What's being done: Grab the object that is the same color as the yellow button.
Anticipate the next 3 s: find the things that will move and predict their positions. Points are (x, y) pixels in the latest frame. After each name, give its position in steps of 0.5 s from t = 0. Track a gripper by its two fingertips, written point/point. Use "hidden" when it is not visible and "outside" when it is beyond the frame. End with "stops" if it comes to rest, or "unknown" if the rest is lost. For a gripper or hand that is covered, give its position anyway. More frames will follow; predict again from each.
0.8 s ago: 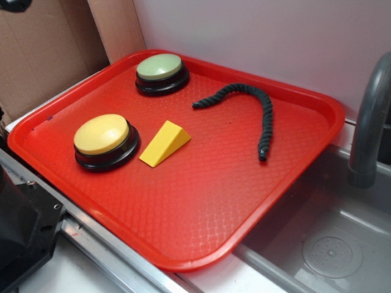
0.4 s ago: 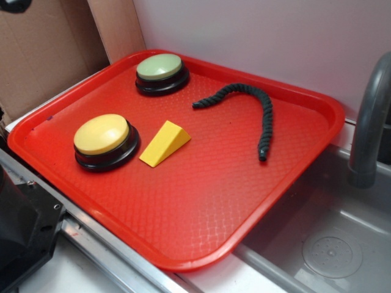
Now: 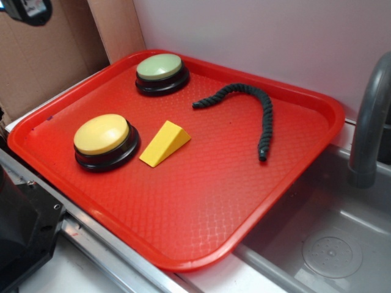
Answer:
yellow wedge block: (165, 143) (165, 143) (165, 143) (165, 143) (165, 143) (160, 133) (150, 91)
robot's right gripper: (10, 10)/(40, 19) (63, 33)/(100, 43) (114, 73)/(153, 84) (150, 111)/(185, 125) (159, 132)/(193, 148) (163, 134)/(189, 146) (155, 83)/(185, 91)

